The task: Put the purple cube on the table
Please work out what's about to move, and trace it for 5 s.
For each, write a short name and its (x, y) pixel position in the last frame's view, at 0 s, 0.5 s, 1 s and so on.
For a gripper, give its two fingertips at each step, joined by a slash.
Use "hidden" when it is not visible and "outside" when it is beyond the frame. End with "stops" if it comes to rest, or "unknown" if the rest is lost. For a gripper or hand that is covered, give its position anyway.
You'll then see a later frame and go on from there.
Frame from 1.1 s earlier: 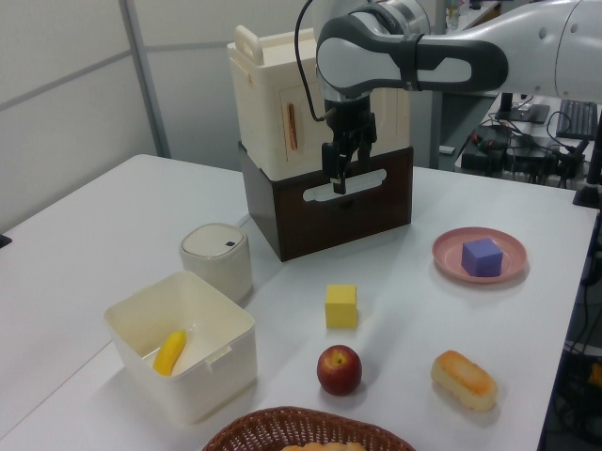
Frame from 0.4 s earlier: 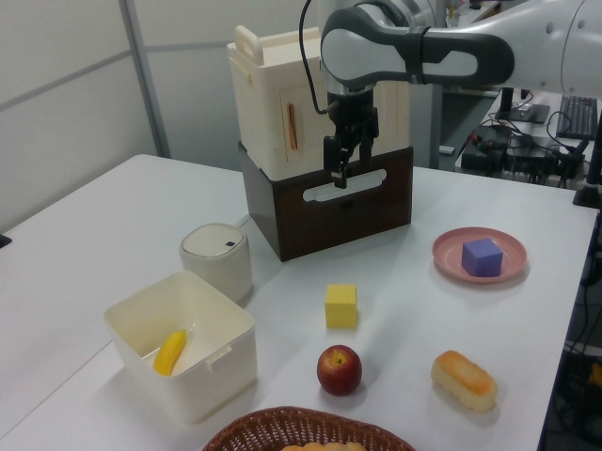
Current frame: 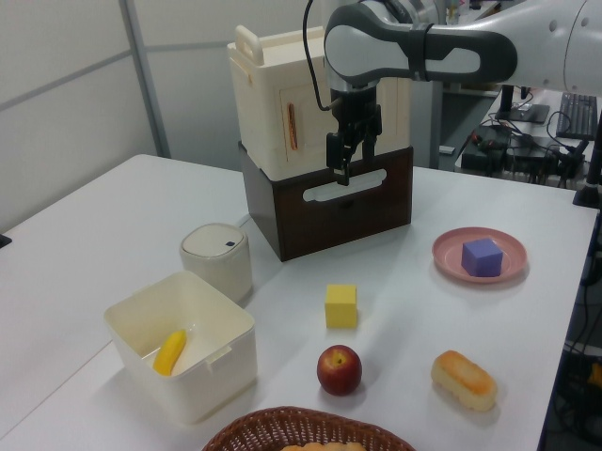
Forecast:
purple cube: (482, 257) (482, 257) (482, 257) (482, 257) (482, 257) (482, 257) (482, 257) (482, 257) (484, 255) (468, 233) (417, 256)
gripper: (368, 162)/(344, 184) (369, 162)/(345, 184) (383, 164)/(363, 186) (429, 171)/(419, 190) (459, 195)/(455, 212) (478, 213)/(481, 231) (480, 231)/(485, 247) (479, 245)/(485, 260) (481, 245)/(485, 255) (467, 219)/(472, 230) (414, 237)/(417, 250)

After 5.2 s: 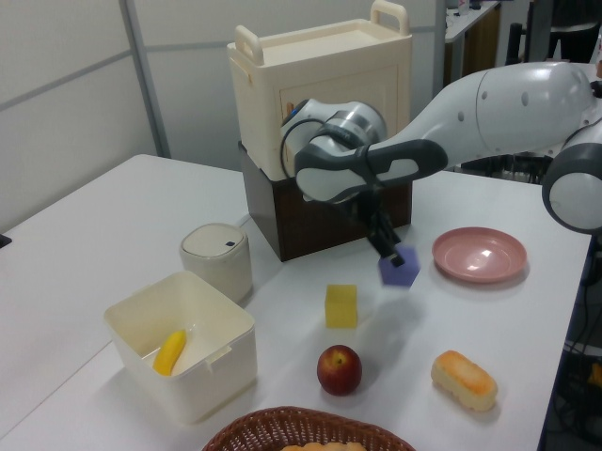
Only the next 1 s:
purple cube: (399, 266) (370, 286) (367, 285)
gripper: (397, 244)/(400, 263) (364, 243)/(367, 271) (355, 205)/(337, 234)

